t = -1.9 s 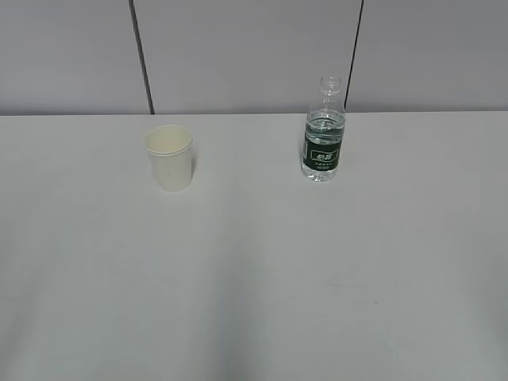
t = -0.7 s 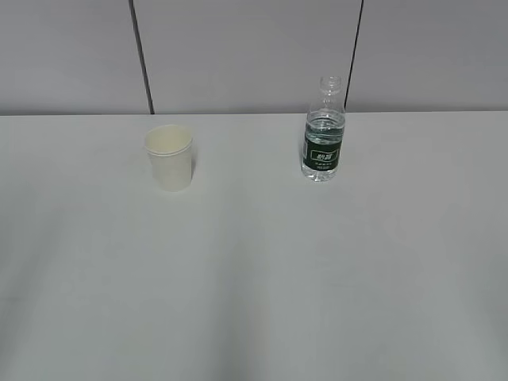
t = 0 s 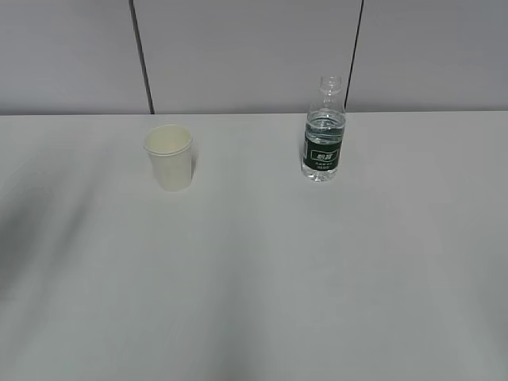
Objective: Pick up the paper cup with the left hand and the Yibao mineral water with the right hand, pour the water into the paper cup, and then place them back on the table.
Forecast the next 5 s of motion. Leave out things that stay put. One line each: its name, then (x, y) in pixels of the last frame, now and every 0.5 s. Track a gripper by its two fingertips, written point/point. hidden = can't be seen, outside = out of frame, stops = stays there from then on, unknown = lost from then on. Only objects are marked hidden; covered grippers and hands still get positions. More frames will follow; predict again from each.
white paper cup: (169, 157) (169, 157) (169, 157) (169, 157) (169, 157) (169, 157) (169, 157) (169, 157) (165, 155) (162, 156) (151, 164)
robot's left gripper: outside (82, 145)/(124, 151) (118, 172)/(156, 180) (134, 172)/(174, 180) (144, 168)/(183, 174) (155, 166)/(193, 171) (160, 161)/(196, 165) (162, 162)/(197, 166) (164, 158)/(191, 160) (165, 158)/(190, 160) (144, 154)/(171, 159)

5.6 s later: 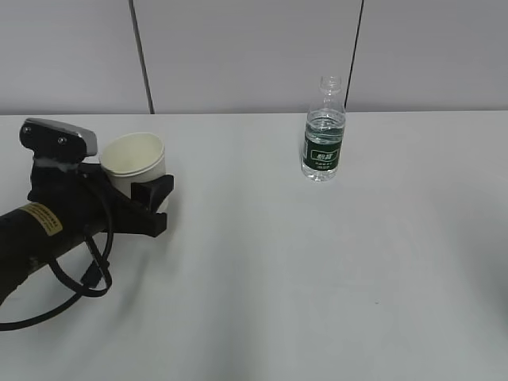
white paper cup: (136, 175) (141, 177) (143, 179) (144, 181) (144, 182) (148, 183) (149, 185) (155, 189) (165, 201) (170, 211) (177, 214)
clear water bottle with green label: (324, 133) (324, 133) (324, 133) (324, 133) (324, 133) (324, 133) (322, 133) (313, 136) (270, 119) (231, 130) (226, 132)
robot's left gripper: (139, 174)/(167, 183) (145, 175)/(172, 186) (146, 177)/(173, 188) (147, 178)/(174, 189) (148, 178)/(175, 190) (152, 180)/(178, 192) (154, 181)/(180, 193) (159, 183)/(184, 197) (170, 190)/(194, 206) (173, 208)/(196, 224) (179, 208)/(201, 225)
robot's right gripper: outside outside (428, 161)/(470, 151) (340, 151)/(376, 138) (317, 148)/(352, 139) (303, 146)/(336, 138) (300, 144)/(325, 137) (295, 146)/(316, 138) (251, 134)/(272, 120) (218, 150)/(236, 128) (215, 151)/(231, 124)

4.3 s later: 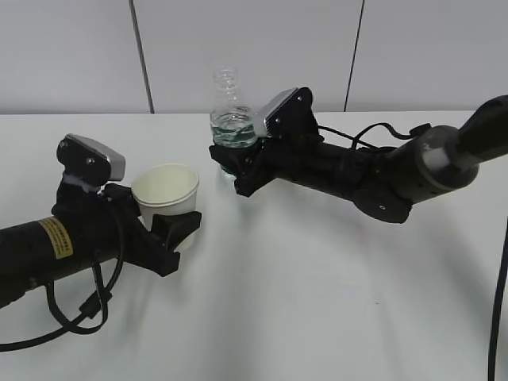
white paper cup: (167, 210) (175, 214) (178, 213) (180, 214) (181, 219) (182, 227) (181, 226) stops
clear water bottle with green label: (233, 129) (228, 131) (224, 134) (221, 137) (218, 142) (219, 143) (220, 143) stops
robot's left gripper: (170, 204)/(194, 219) (178, 208)/(200, 225) (181, 206)/(203, 223) (185, 207)/(206, 226) (185, 211)/(206, 230) (185, 221)/(205, 242) (183, 219)/(204, 239) stops
robot's right gripper: (220, 148)/(240, 129) (217, 148)/(234, 122) (210, 152)/(225, 124) (209, 156)/(221, 125) (211, 157)/(219, 123) (215, 152)/(220, 119) (217, 150)/(220, 117) (220, 147)/(221, 114) (221, 145)/(221, 113) stops

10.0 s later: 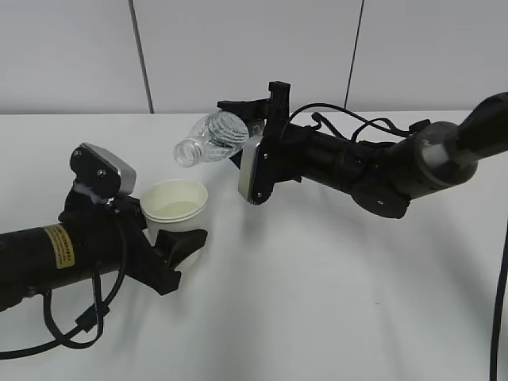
white paper cup: (175, 224) (159, 205) (133, 184) (134, 182) (135, 182) stops
clear water bottle with green label: (223, 135) (229, 119) (242, 107) (264, 117) (276, 121) (282, 119) (308, 126) (326, 142) (331, 145) stops
robot's left gripper: (177, 218)/(199, 236) (163, 197)/(187, 211) (132, 183)/(159, 191) (129, 170)/(156, 176) (138, 184)/(163, 191) (133, 188)/(165, 196) (99, 198)/(136, 206) (79, 152)/(120, 160) (66, 148)/(108, 155) (67, 151)/(108, 158) (69, 151)/(111, 158)
robot's right gripper: (222, 139)/(226, 107) (222, 131)/(238, 102) (225, 123)/(247, 103) (246, 137)/(270, 121) (258, 145)/(283, 132) (259, 142)/(284, 129) (291, 141)/(318, 133) (308, 155)/(336, 150) (310, 156)/(338, 153) (306, 163)/(344, 159) (314, 190)/(353, 183)

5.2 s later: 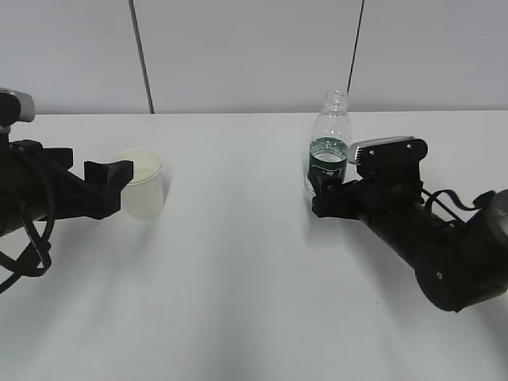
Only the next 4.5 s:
robot's left gripper: (83, 160)/(124, 169) (56, 226)/(97, 236) outside outside stops
robot's right gripper: (315, 175)/(356, 167) (354, 227)/(395, 213) (459, 259)/outside outside outside stops

